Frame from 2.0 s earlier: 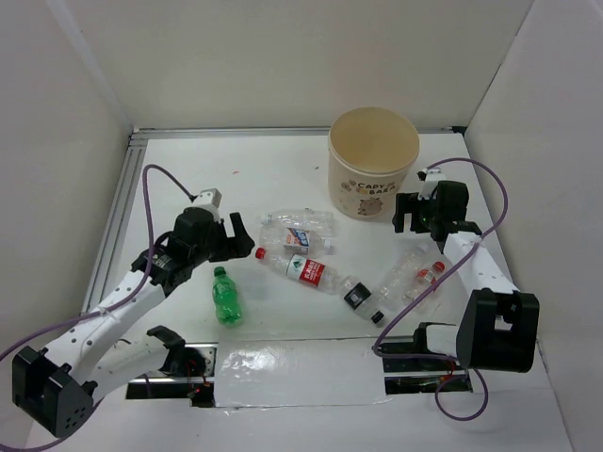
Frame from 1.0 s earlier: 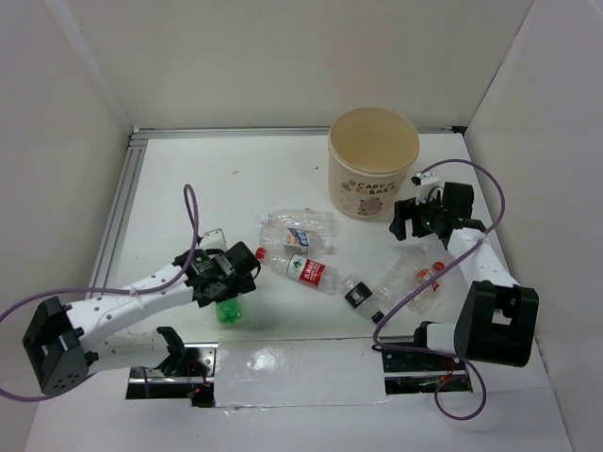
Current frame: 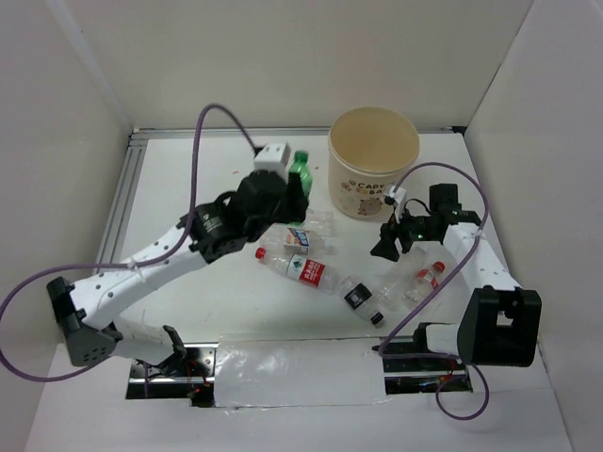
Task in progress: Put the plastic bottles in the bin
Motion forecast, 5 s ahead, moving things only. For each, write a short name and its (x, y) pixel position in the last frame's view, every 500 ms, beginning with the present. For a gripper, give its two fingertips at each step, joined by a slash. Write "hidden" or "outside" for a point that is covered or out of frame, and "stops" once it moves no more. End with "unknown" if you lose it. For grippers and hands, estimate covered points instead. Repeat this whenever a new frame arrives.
green plastic bottle: (298, 187) (361, 133) (375, 154) hidden hidden hidden hidden hidden hidden hidden hidden
bottle with black label and cap: (360, 299) (360, 299) (360, 299) (366, 305) (370, 309) (364, 296) (364, 213) (366, 125) (372, 159) (371, 171) (367, 169)
clear unlabelled bottle: (400, 273) (400, 273) (400, 273) (400, 273) (400, 273) (400, 273) (409, 247) (413, 236) stops
bottle with blue and white label: (296, 240) (296, 240) (296, 240) (296, 240) (296, 240) (296, 240) (296, 240) (296, 240) (296, 239) (299, 233) (302, 225)
clear bottle with white cap: (299, 220) (299, 220) (299, 220) (299, 220) (299, 220) (299, 220) (299, 220) (299, 220) (299, 220) (302, 214) (305, 203)
robot's left gripper: (286, 200)/(307, 201) (358, 128)/(378, 131) (344, 132)/(375, 138) (266, 190)/(300, 196) (248, 242)/(280, 244) (246, 249)/(278, 248) (255, 264)/(284, 259) (264, 277)/(292, 267) (279, 276)/(306, 265) (298, 271)/(319, 257) (302, 278)/(325, 261)
robot's right gripper: (370, 252)/(379, 235) (353, 265)/(362, 244) (346, 286)/(356, 262) (351, 304)/(359, 281) (355, 310)/(361, 292) (353, 306)/(359, 289) (356, 210)/(367, 192) (363, 109)/(383, 89) (376, 128)/(403, 110) (392, 171)/(418, 154) (402, 198)/(426, 184)

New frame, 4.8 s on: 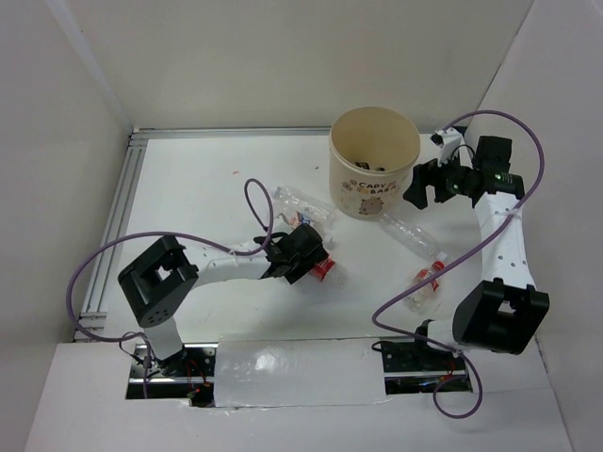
large bottle with red label and cap: (310, 261) (303, 267) (293, 271) (336, 164) (370, 130) hidden hidden hidden hidden hidden hidden
clear unlabelled bottle: (413, 236) (413, 236) (413, 236) (413, 236) (413, 236) (412, 234) (409, 201) (379, 144) (374, 142) (391, 154) (394, 153)
clear bottle with white cap: (304, 204) (306, 200) (308, 200) (308, 200) (308, 200) (308, 200) (308, 200) (309, 200) (312, 200) (316, 197) (319, 194)
robot's left gripper: (303, 274)/(325, 257) (297, 285)/(319, 269) (288, 284)/(303, 279) (326, 154)/(343, 152) (351, 130)/(384, 132) (306, 159)/(340, 159) (276, 236)/(304, 225) (282, 231)/(308, 217) (289, 229)/(313, 217) (295, 226)/(315, 215) (293, 230)/(314, 220)
robot's right gripper: (404, 195)/(428, 182) (400, 211)/(422, 197) (410, 227)/(431, 211) (411, 251)/(428, 235) (413, 247)/(434, 229) (403, 254)/(414, 242) (425, 221)/(433, 201) (380, 159)/(390, 138) (368, 151)/(386, 124) (378, 187)/(392, 159) (390, 219)/(401, 193)

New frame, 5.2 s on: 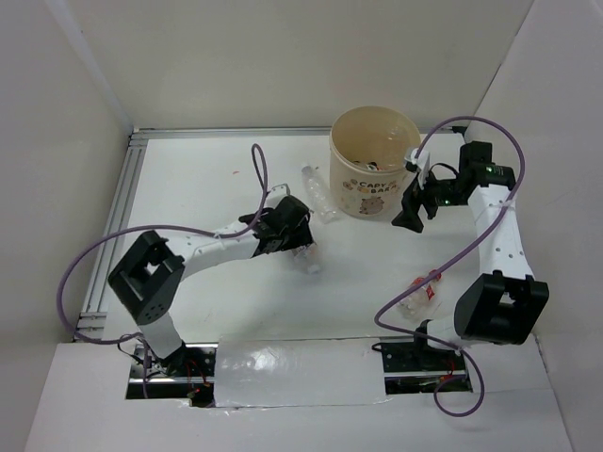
bottle with blue and white label: (299, 246) (315, 203) (357, 106) (368, 141) hidden hidden hidden hidden hidden hidden hidden
small bottle with red label and cap: (419, 293) (419, 293) (419, 293) (419, 293) (419, 293) (419, 292) (412, 283) (413, 266) (392, 203) (375, 171) (364, 150)
robot's left gripper: (287, 242)/(308, 236) (299, 206)/(320, 202) (337, 113)/(358, 108) (347, 130)/(372, 125) (312, 140)/(343, 135) (266, 231)/(295, 228) (268, 225)/(297, 221) (272, 226)/(299, 220) (288, 192)/(310, 176) (296, 180)/(317, 164) (295, 190)/(317, 176)
robot's right gripper: (392, 222)/(403, 195) (399, 226)/(411, 201) (403, 238)/(415, 212) (405, 245)/(420, 220) (415, 249)/(430, 226) (453, 278)/(457, 247) (421, 296)/(419, 265) (405, 280)/(401, 265) (382, 205)/(382, 186) (364, 116)/(377, 88) (359, 156)/(377, 124)

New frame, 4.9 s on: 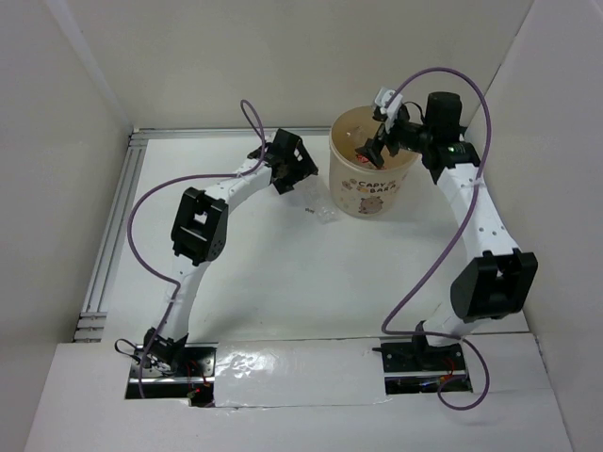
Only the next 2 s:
clear bottle with white cap: (317, 196) (310, 206) (313, 167) (348, 133) (367, 142)
robot's left gripper: (293, 188)/(315, 174) (306, 195)/(315, 190) (296, 170)/(308, 166) (347, 114)/(359, 109) (343, 123)/(370, 115)
robot's right gripper: (356, 149)/(373, 118) (376, 160)/(398, 135) (409, 192)/(425, 183) (402, 232)/(420, 220) (400, 235)/(422, 222)

